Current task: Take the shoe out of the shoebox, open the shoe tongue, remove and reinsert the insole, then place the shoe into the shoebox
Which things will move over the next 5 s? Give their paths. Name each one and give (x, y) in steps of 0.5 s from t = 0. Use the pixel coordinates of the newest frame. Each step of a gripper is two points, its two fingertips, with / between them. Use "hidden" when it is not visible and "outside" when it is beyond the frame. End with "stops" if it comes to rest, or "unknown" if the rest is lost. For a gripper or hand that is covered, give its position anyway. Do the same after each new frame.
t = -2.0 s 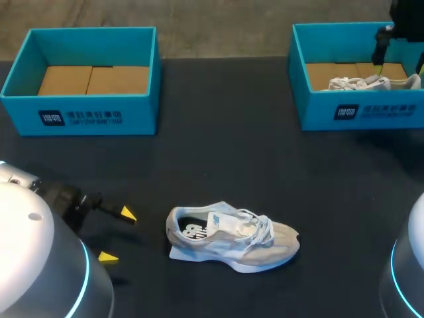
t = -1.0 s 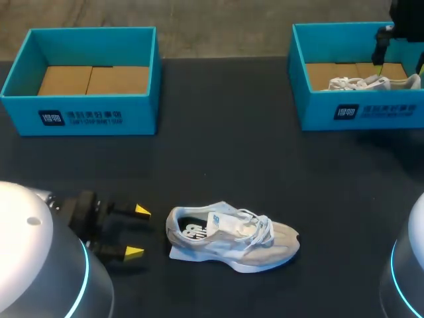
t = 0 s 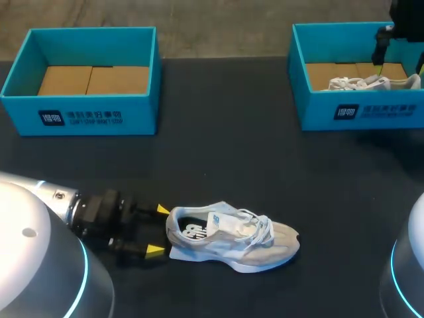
robot's left gripper: (170, 219)/(164, 249) (176, 218)/(169, 248) (180, 219)/(174, 249) (188, 219)/(181, 249) (194, 221)/(187, 251) (202, 223)/(194, 252) (206, 225)/(199, 253) stops
robot's right gripper: (379, 75)/(415, 73) (379, 75)/(415, 73) (379, 75)/(415, 73) (379, 75)/(415, 73) (379, 75)/(415, 73) (379, 75)/(415, 73) (379, 75)/(415, 73) (379, 75)/(415, 73) (360, 72)/(398, 72) (340, 89)/(378, 94) (324, 96)/(363, 101)

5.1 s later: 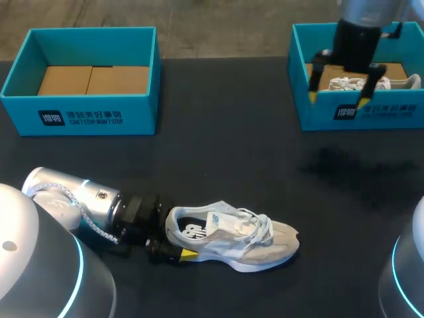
robot's right gripper: (313, 103)/(352, 108) (271, 145)/(310, 156) (270, 148)/(308, 159) (251, 171)/(290, 182) (230, 192)/(270, 200) (223, 197)/(263, 204) (207, 215)/(248, 217) (192, 219)/(232, 217) (189, 225)/(228, 218) (202, 225)/(239, 214) (209, 229)/(245, 216)

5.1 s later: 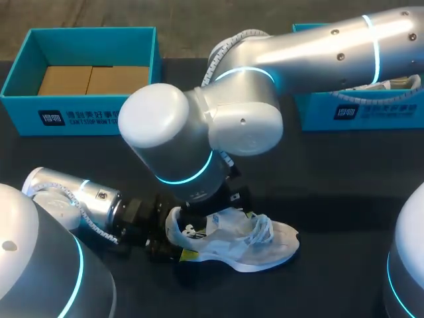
robot's right gripper: (210, 230)/(246, 217) (215, 231)/(251, 219) (225, 225)/(248, 220) (229, 225)/(238, 224) (243, 221)/(245, 221) (261, 213)/(262, 213) (278, 216)/(279, 217) (280, 221)/(282, 222) (269, 215)/(287, 228) (248, 200)/(287, 216) (236, 194)/(259, 194)

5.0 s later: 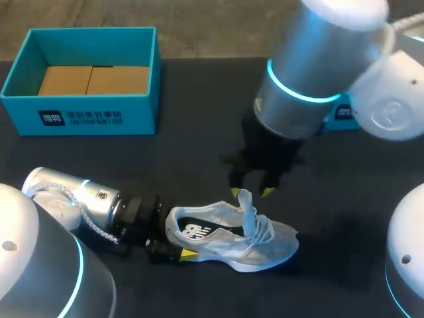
robot's right gripper: (236, 194)/(259, 194) (225, 196)/(225, 195) (219, 195)/(219, 195) (203, 208)/(203, 208) (203, 210)/(203, 210) (202, 219)/(202, 219) (211, 224)/(211, 224) (220, 230)/(220, 230) (230, 230)/(230, 230) (232, 233)/(232, 224) (231, 240)/(231, 230)

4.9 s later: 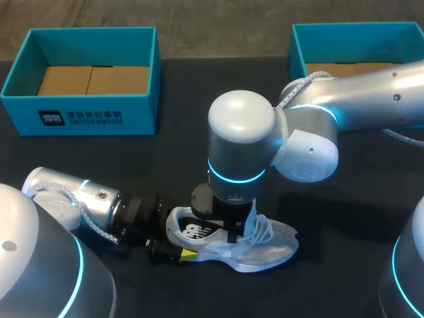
robot's right gripper: (231, 239)/(231, 229) (231, 243)/(232, 234) (228, 248)/(229, 247) (229, 247)/(229, 246) (234, 242)/(234, 240) (233, 236)/(233, 234) (226, 238)/(227, 223) (226, 233)/(226, 218) (223, 225)/(223, 212) (214, 221)/(213, 209) (209, 221)/(208, 209)

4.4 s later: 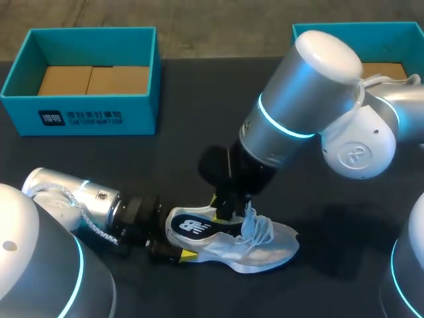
black insole with white logo: (230, 237) (230, 237) (230, 237) (230, 237) (230, 237) (230, 237) (225, 232) (219, 226) (218, 220) (210, 205) (202, 170)
robot's right gripper: (215, 221)/(214, 209) (209, 220)/(208, 209) (205, 225)/(205, 214) (206, 228)/(206, 218) (206, 232)/(206, 223) (202, 233)/(202, 226) (199, 230)/(199, 228) (194, 216)/(194, 215) (194, 200)/(194, 199) (184, 184)/(184, 183) (176, 145)/(176, 144)

